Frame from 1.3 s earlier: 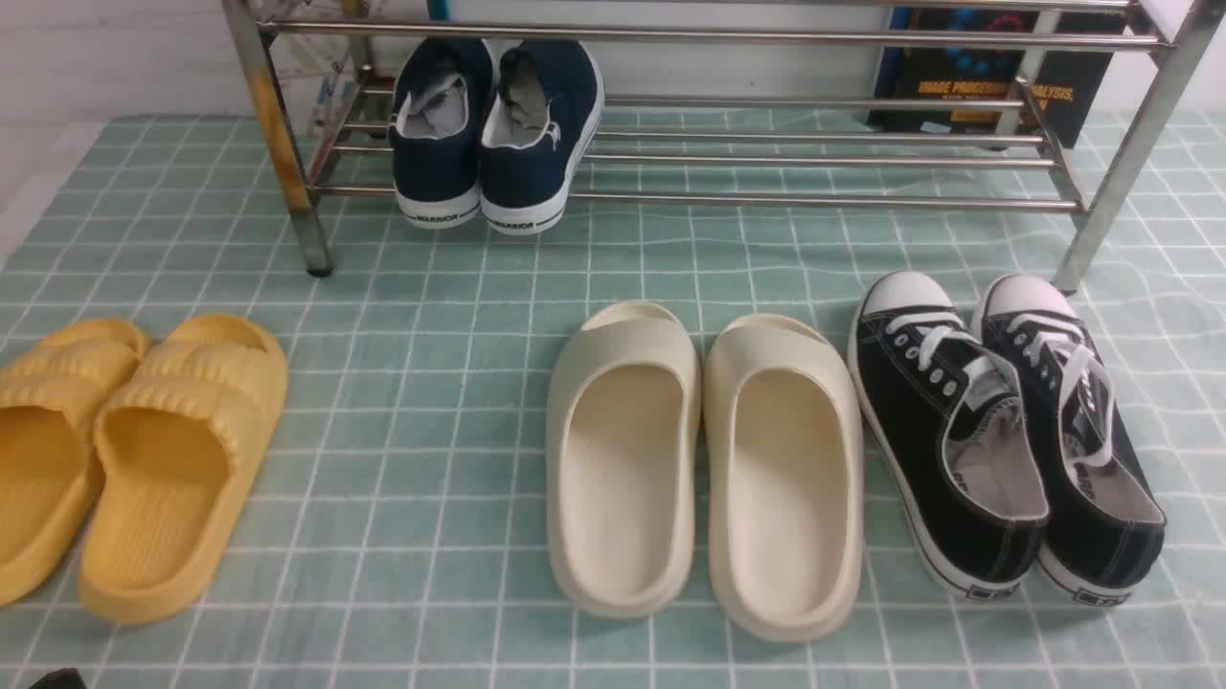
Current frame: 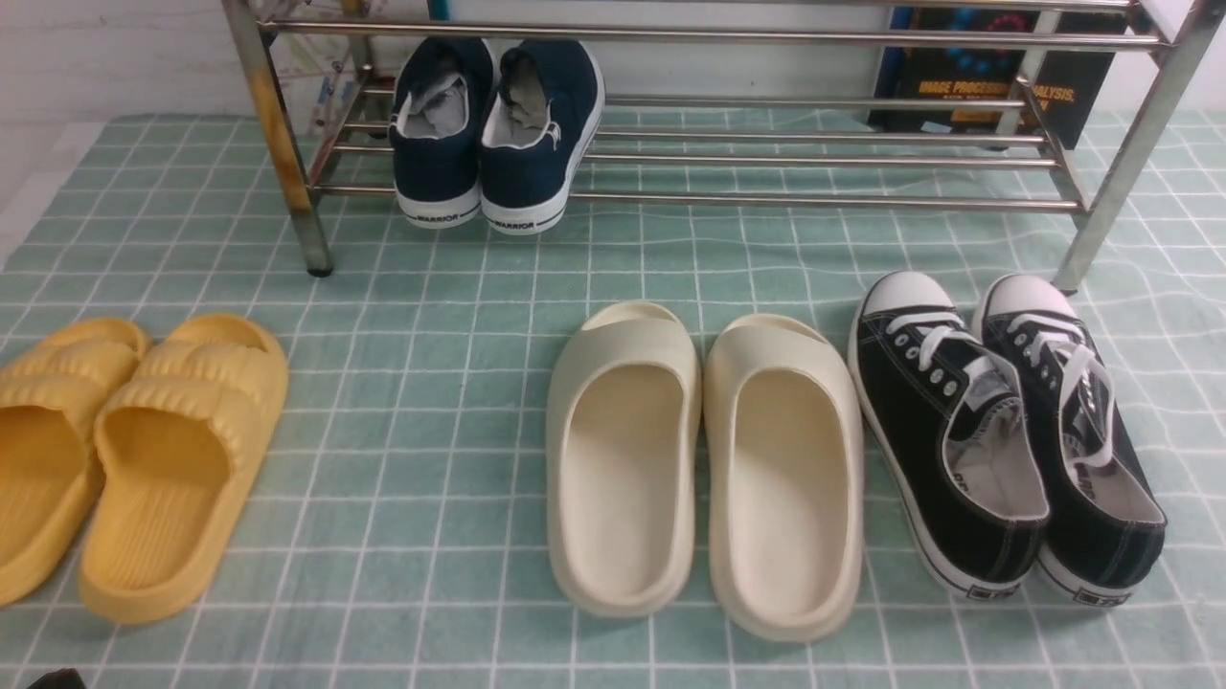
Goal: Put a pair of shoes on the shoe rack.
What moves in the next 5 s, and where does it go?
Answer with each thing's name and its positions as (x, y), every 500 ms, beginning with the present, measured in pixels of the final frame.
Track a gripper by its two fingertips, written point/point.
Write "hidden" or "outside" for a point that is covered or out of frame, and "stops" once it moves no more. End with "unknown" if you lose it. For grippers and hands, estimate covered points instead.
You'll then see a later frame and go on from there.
black canvas sneaker: (946, 434) (946, 434) (946, 434) (946, 434) (954, 379) (915, 270) (858, 161) (832, 145) stops
robot's right gripper: outside outside (973, 474)/(1031, 442) (908, 534)/(957, 508) (979, 462)/(981, 461) (943, 280)/(946, 279) (871, 209)/(873, 208) (824, 184)/(826, 183) (834, 175)/(857, 163) (883, 180)/(929, 155) (877, 250)/(884, 246)

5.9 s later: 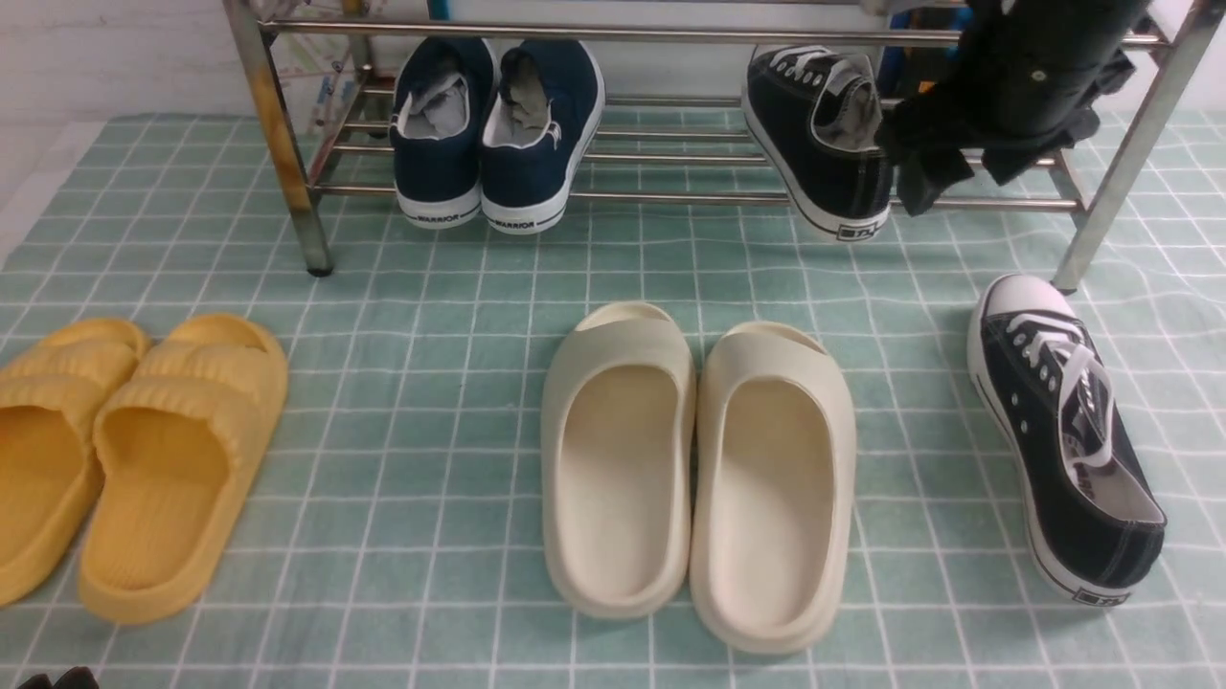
black canvas sneaker: (1067, 438) (1067, 438) (1067, 438) (1085, 328) (1095, 214) (1059, 203) (1041, 218) (1041, 213) (988, 171) (952, 146) (931, 133)
robot's right gripper: (904, 205)/(982, 179) (1031, 470)/(1120, 442) (1024, 524)/(1098, 502) (1083, 514)/(1088, 513) (1053, 311)/(1057, 309) (1000, 331)/(1004, 330) (991, 331)/(995, 330) (1031, 299)/(1035, 298) (980, 272)/(983, 270) (950, 208)/(953, 207) (915, 174)/(918, 173)

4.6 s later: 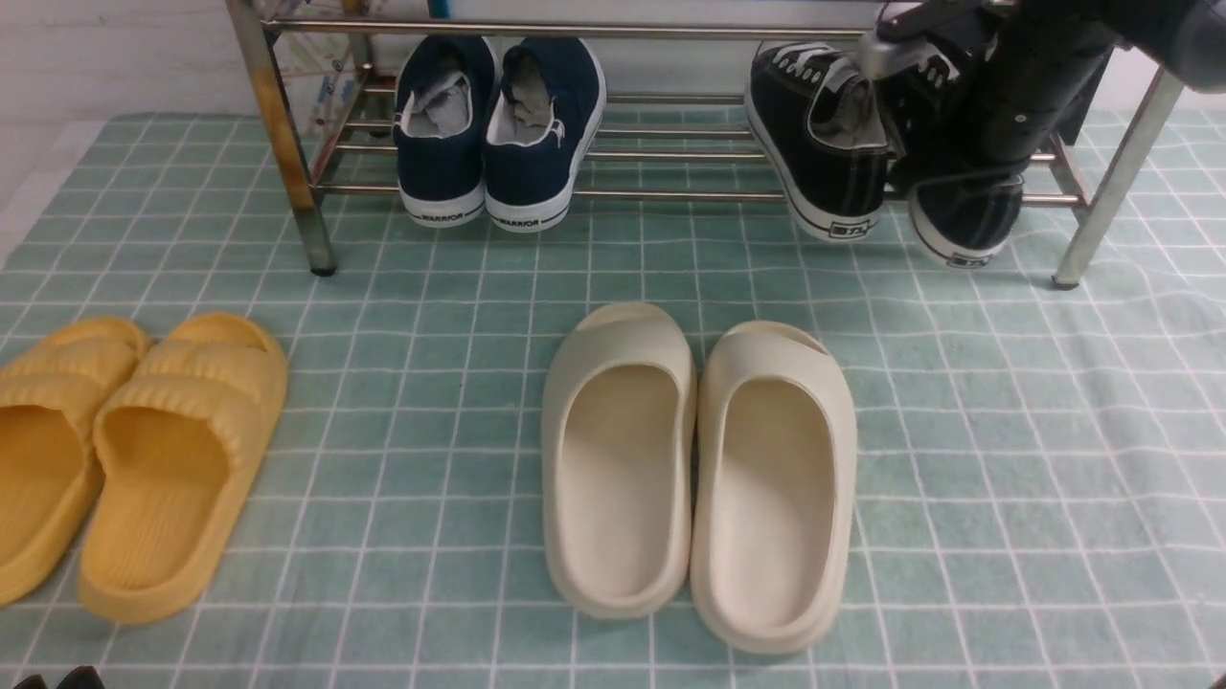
robot's right gripper: (933, 206)/(936, 205) (914, 174)/(917, 172) (905, 169)/(932, 154) (960, 127)/(1005, 105) (1104, 19)/(1104, 19) outside outside outside outside outside outside

